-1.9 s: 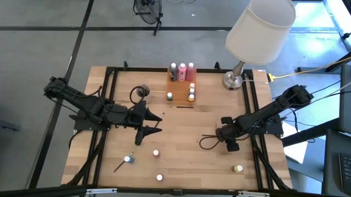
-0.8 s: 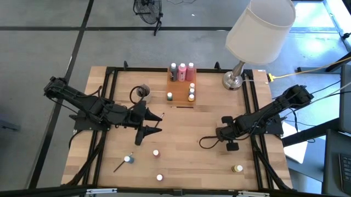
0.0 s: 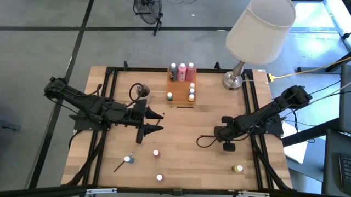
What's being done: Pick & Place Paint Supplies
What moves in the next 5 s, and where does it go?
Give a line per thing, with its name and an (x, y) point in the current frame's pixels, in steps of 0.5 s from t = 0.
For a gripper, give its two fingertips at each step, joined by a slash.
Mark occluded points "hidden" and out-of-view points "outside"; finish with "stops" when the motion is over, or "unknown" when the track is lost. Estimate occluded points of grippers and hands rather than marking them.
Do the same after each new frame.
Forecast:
thin dark paintbrush: (212, 136) (209, 132) (200, 116) (197, 108) (196, 109) (193, 112) (184, 111) (172, 107) (167, 106) (164, 103) (161, 101)
black paintbrush with silver ferrule: (182, 107) (182, 107) (182, 107) (182, 107) (182, 111) (182, 116) (177, 123) (174, 130) (172, 134) (173, 132) (174, 130)
robot's left gripper: (164, 118)/(164, 127) (164, 119)/(163, 128) (164, 119)/(164, 128) (164, 122)/(163, 131) (164, 122)/(163, 131) (164, 122)/(163, 131) (164, 120)/(163, 129) (162, 110)/(163, 121) (161, 106)/(162, 116) (160, 100)/(160, 108) (163, 94)/(162, 100)
robot's right gripper: (223, 137)/(223, 137) (220, 134)/(220, 133) (216, 116)/(216, 116) (216, 109)/(216, 109) (214, 110)/(214, 110) (204, 115)/(204, 115) (196, 111)/(196, 111) (186, 108)/(186, 108) (185, 110)/(185, 110) (182, 108)/(182, 108) (176, 108)/(176, 108)

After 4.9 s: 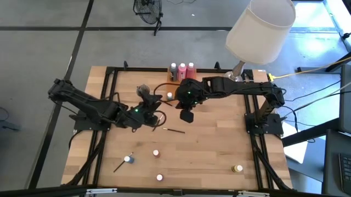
thin dark paintbrush: (161, 101) (160, 100) (160, 100) (159, 99) (159, 98) (159, 98) (146, 89) (139, 85) (134, 85) (134, 82) (139, 82)
robot's left gripper: (162, 96)/(161, 102) (164, 93)/(162, 98) (163, 95)/(162, 99) (163, 98)/(163, 98) (162, 96)/(162, 96) (162, 95)/(162, 96) (151, 88)/(151, 89) (143, 84)/(143, 84) (136, 85)/(137, 85) (137, 80)/(137, 80) (142, 81)/(142, 81)
robot's right gripper: (176, 108)/(177, 108) (174, 108)/(174, 108) (174, 107)/(174, 107) (174, 107)/(174, 107) (174, 106)/(174, 105) (178, 102)/(180, 95) (182, 121)/(182, 110) (182, 124)/(182, 113) (180, 119)/(181, 109) (180, 116)/(180, 106) (179, 115)/(179, 105)

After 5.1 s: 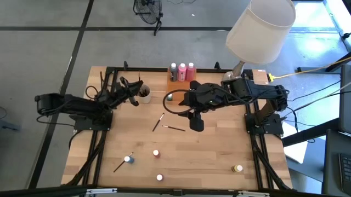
thin dark paintbrush: (140, 83) (142, 83) (144, 83) (145, 84) (146, 84) (146, 84) (145, 85) (145, 85) (145, 89) stops
robot's left gripper: (143, 81)/(143, 82) (145, 82)/(146, 82) (148, 84)/(148, 84) (148, 84)/(148, 85) (148, 84)/(148, 85) (148, 85)/(149, 85) (148, 85)/(149, 86) (148, 85)/(148, 85) (147, 84)/(149, 85) (147, 83)/(148, 85) (146, 87)/(146, 90)

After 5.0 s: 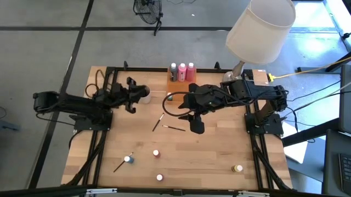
robot's left gripper: (146, 87)/(146, 90) (148, 96)/(147, 100) (137, 119)/(136, 122) (132, 144)/(132, 147) (141, 154)/(140, 159) (139, 174)/(135, 182) (135, 179)/(132, 187) (132, 185)/(127, 195) (127, 166)/(123, 177) (122, 154)/(122, 164) (119, 156)/(119, 165)
robot's right gripper: (179, 119)/(179, 109) (185, 129)/(184, 118) (191, 137)/(191, 126) (194, 148)/(193, 137) (190, 150)/(190, 139) (182, 150)/(183, 139) (178, 151)/(179, 140) (177, 152)/(179, 141) (177, 152)/(179, 141) (177, 147)/(178, 136) (176, 145)/(178, 135)

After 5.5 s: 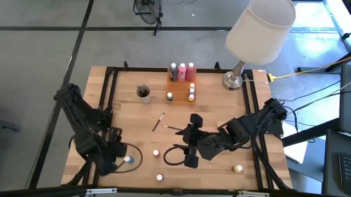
robot's left gripper: (120, 144)/(118, 154) (124, 154)/(118, 162) (125, 155)/(119, 163) (127, 157)/(121, 164) (128, 155)/(121, 163) (128, 155)/(121, 163) (129, 157)/(122, 164) (128, 156)/(122, 163) stops
robot's right gripper: (174, 145)/(176, 134) (175, 145)/(176, 134) (174, 151)/(176, 140) (173, 152)/(175, 141) (172, 153)/(174, 143) (172, 152)/(173, 141) (171, 151)/(173, 140) (171, 149)/(173, 138) stops

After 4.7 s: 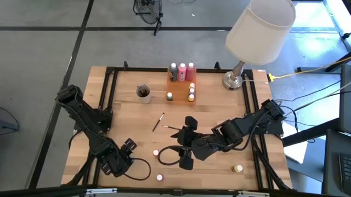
small blue paint bottle with white cap: (129, 160) (129, 160) hidden hidden hidden hidden hidden hidden hidden hidden (170, 85)
robot's left gripper: (128, 157)/(123, 162) (129, 156)/(124, 161) (130, 157)/(125, 162) (130, 157)/(125, 162) (131, 158)/(126, 163) (131, 158)/(128, 162) (128, 158)/(126, 162) (134, 145)/(132, 149) (154, 114)/(153, 119) (161, 80)/(161, 85) (169, 79)/(168, 84)
robot's right gripper: (169, 147)/(171, 137) (169, 147)/(171, 137) (169, 147)/(171, 137) (169, 146)/(171, 136) (169, 147)/(171, 136) (169, 147)/(171, 137) (167, 152)/(168, 141) (181, 164)/(179, 151) (201, 175)/(198, 161) (203, 159)/(202, 145) (199, 138)/(199, 126)

